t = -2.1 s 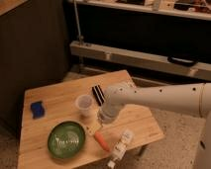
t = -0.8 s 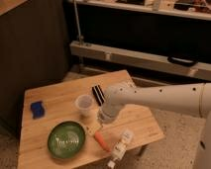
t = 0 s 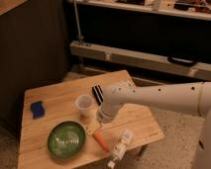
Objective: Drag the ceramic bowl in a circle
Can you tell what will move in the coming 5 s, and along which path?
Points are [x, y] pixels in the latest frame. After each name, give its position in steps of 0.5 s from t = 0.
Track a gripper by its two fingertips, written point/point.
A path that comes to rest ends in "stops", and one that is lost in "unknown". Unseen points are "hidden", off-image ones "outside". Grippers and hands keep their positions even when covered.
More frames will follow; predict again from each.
green ceramic bowl: [66, 140] [66, 140] [66, 140] [66, 140] [66, 140] [66, 140] [59, 144] [45, 149] [45, 140] [57, 136] [65, 143]
robot's right gripper: [105, 121]/[88, 134] [97, 117]/[80, 131] [94, 117]/[77, 129] [90, 120]/[78, 129] [87, 122]/[75, 131] [82, 126]/[76, 131] [72, 131]/[71, 131] [57, 134]/[56, 135] [52, 127]/[51, 128] [68, 120]/[67, 121] [82, 127]/[81, 128]

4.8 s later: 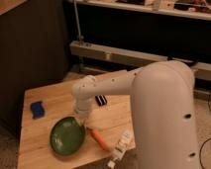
green ceramic bowl: [68, 136] [61, 152] [49, 153] [41, 145] [61, 131] [71, 135] [60, 150] [53, 145] [55, 133] [63, 129] [58, 136]
clear plastic cup: hidden hidden hidden [84, 105] [84, 105] hidden hidden hidden [88, 102] stops
robot's right gripper: [80, 123]/[79, 124] [78, 136]/[77, 137] [56, 144]/[55, 145] [52, 130]/[51, 131] [74, 117]/[73, 118] [85, 121]/[84, 121] [75, 136]/[73, 137] [58, 134]/[57, 135] [66, 117]/[65, 118] [84, 117]/[83, 118] [89, 130]/[88, 131]

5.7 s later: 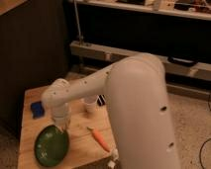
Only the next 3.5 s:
green ceramic bowl: [52, 146] [54, 134] [61, 128] [74, 130] [62, 150] [46, 155] [48, 140] [55, 127]
robot's right gripper: [64, 130]/[63, 131] [59, 119]/[58, 120] [75, 114]/[74, 115] [87, 119]/[86, 120] [75, 135]/[74, 136] [56, 139]/[55, 140] [58, 124]/[57, 125] [73, 113]/[72, 114]

